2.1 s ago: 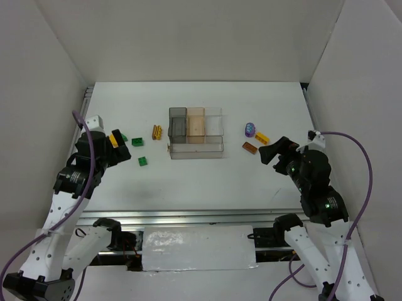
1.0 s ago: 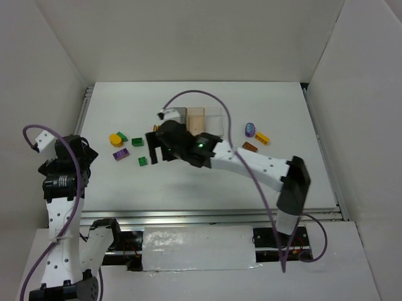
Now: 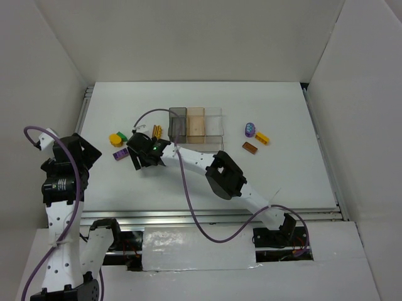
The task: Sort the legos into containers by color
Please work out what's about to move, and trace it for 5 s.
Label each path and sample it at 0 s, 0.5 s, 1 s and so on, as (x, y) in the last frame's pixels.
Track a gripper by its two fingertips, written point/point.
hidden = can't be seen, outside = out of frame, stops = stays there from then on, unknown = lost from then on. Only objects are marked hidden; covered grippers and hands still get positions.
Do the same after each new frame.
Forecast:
robot's left gripper: (72, 169)/(90, 150) (75, 166)/(93, 148) (76, 165)/(94, 148) (78, 164)/(97, 148) (82, 162)/(102, 147) (87, 161)/(106, 147) (88, 161)/(108, 147) (107, 150)/(125, 138) (125, 141)/(143, 132) (126, 143)/(143, 136) (129, 145)/(144, 138)
robot's right gripper: (139, 165)/(154, 159) (137, 163)/(150, 158) (141, 162)/(147, 159) (150, 165)/(156, 162) (191, 125)/(198, 125) (198, 139)/(205, 138) (196, 144)/(211, 143) (199, 137)/(220, 138) (206, 152)/(225, 151) (205, 159)/(224, 157) (204, 160)/(223, 157)

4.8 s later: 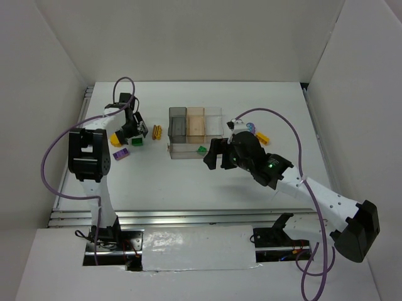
green curved lego: (138, 142) (138, 142) (137, 145) (152, 136) (174, 132) (187, 137) (195, 145) stops
yellow round lego: (116, 140) (116, 140) (116, 140) hidden (116, 140) (116, 140) (116, 140) (116, 140) (116, 140) (118, 140) (139, 125)
robot's left gripper: (127, 143)/(143, 137) (131, 143)/(143, 139) (132, 147)/(143, 142) (139, 134)/(151, 130) (174, 130)/(186, 125) (179, 136)/(195, 131) (162, 132)/(181, 125) (106, 135)/(120, 121) (109, 143)/(122, 130) (114, 146)/(124, 136) (120, 136)/(132, 127)
robot's right gripper: (205, 159)/(223, 157) (204, 161)/(223, 158) (203, 163)/(221, 159) (205, 161)/(224, 159) (221, 151)/(241, 152) (224, 154)/(244, 155) (222, 156)/(242, 156) (213, 166)/(232, 162) (209, 170)/(228, 165) (207, 172)/(226, 167) (205, 170)/(222, 166)

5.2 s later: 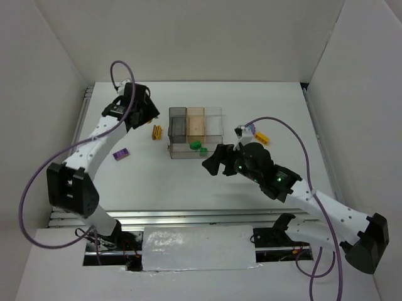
green rectangular lego: hidden (192, 133) (200, 136) (204, 138) (209, 137) (214, 139) (216, 150) (220, 157) (219, 161) (218, 162) (216, 165)
yellow round lego: (148, 119) (188, 141) hidden hidden hidden hidden (209, 161) (211, 163) (210, 168) (210, 170) (210, 173)
robot's left gripper: (141, 122)/(154, 113) (184, 144)/(197, 135) (193, 148)/(205, 138) (197, 150)/(210, 140) (203, 150)/(215, 140) (200, 145)/(219, 138) (191, 139)/(206, 149) (204, 154)/(212, 168) (206, 159)/(209, 172) (211, 161)/(213, 171) (208, 164)/(210, 172)
robot's right gripper: (203, 163)/(220, 161) (195, 154)/(211, 151) (189, 153)/(206, 150) (196, 146)/(212, 144) (198, 141)/(205, 140) (203, 142)/(210, 141) (206, 154)/(209, 151) (207, 170)/(207, 164) (207, 172)/(206, 166) (208, 174)/(207, 167) (214, 180)/(214, 160)

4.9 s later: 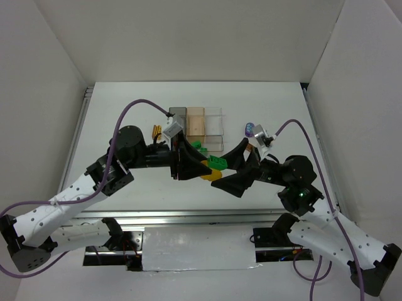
green rectangular lego: (217, 163) (213, 174) (213, 175) (214, 174) (219, 157) hidden hidden hidden (213, 147) stops
yellow round lego: (211, 171) (207, 180) (208, 182) (208, 182) (208, 180) (185, 149) (159, 144) hidden (161, 131) (173, 115) hidden
robot's left gripper: (210, 163)/(211, 171) (208, 172)/(207, 182) (208, 173)/(208, 182) (209, 174)/(209, 183) (209, 173)/(210, 182) (190, 150)/(196, 155) (147, 138)/(157, 139) (144, 136)/(154, 135) (153, 127)/(163, 126) (166, 110)/(174, 108) (173, 112)/(180, 111)
robot's right gripper: (212, 180)/(210, 162) (211, 174)/(213, 155) (209, 178)/(210, 169) (211, 179)/(211, 171) (216, 161)/(217, 154) (213, 127)/(219, 126) (207, 131)/(214, 132) (205, 134)/(211, 135) (202, 136)/(213, 137) (218, 128)/(234, 131) (240, 138)/(258, 141)

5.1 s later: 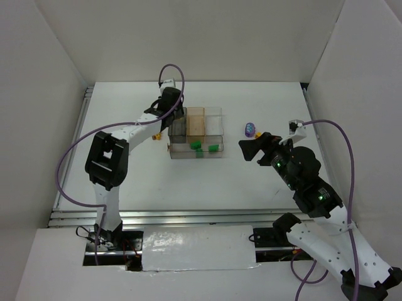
yellow lego with black stripes: (158, 132) (158, 132) (158, 132) (157, 132) (153, 133) (155, 132) (193, 150) (198, 159) (207, 156) (211, 167) (212, 180)
brown flat lego plate: (154, 132) (154, 132) (154, 132) (153, 132) (150, 133) hidden (188, 149) (194, 156) (204, 151) (206, 164) (206, 178)
robot's left gripper: (172, 112)/(181, 111) (156, 113)/(175, 108) (144, 125)/(160, 121) (148, 133)/(159, 131) (147, 136)/(155, 134) (150, 136)/(159, 135) (188, 155)/(194, 160) (191, 162)/(197, 168) (188, 157)/(200, 173) (196, 166)/(200, 185) (202, 173)/(204, 188)
robot's right gripper: (240, 141)/(258, 143) (240, 143)/(258, 145) (237, 146)/(255, 146) (235, 148)/(253, 147) (235, 148)/(252, 147) (225, 146)/(242, 147) (200, 151)/(214, 151) (192, 156)/(199, 156) (203, 150)/(208, 149) (210, 176)/(210, 169) (209, 180)/(207, 173)

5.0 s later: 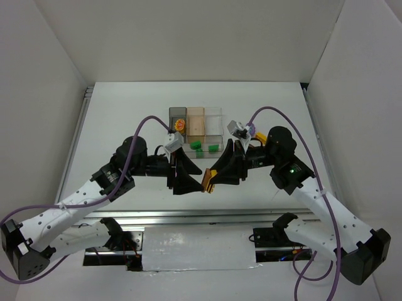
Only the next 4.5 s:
yellow lego with black stripes: (212, 181) (207, 179) (207, 178) (206, 179) (208, 170) (196, 140) (181, 129) (178, 130) (180, 131) (181, 131)
brown flat lego plate: (206, 179) (202, 177) (201, 177) (200, 178) (194, 171) (157, 143) (142, 147) (138, 150) (139, 150) (149, 156)
robot's left gripper: (202, 173)/(204, 188) (203, 177)/(204, 183) (203, 176)/(204, 183) (201, 176)/(202, 184) (196, 171)/(197, 179) (145, 144)/(153, 144) (139, 151)/(148, 152) (138, 152)/(147, 153) (139, 153)/(147, 154) (148, 156)/(156, 159)
robot's right gripper: (209, 180)/(207, 173) (204, 177)/(203, 170) (203, 178)/(201, 172) (204, 179)/(203, 172) (206, 172)/(206, 166) (190, 123)/(196, 122) (178, 115)/(184, 115) (171, 124)/(178, 123) (171, 125)/(181, 124) (185, 112)/(196, 109)

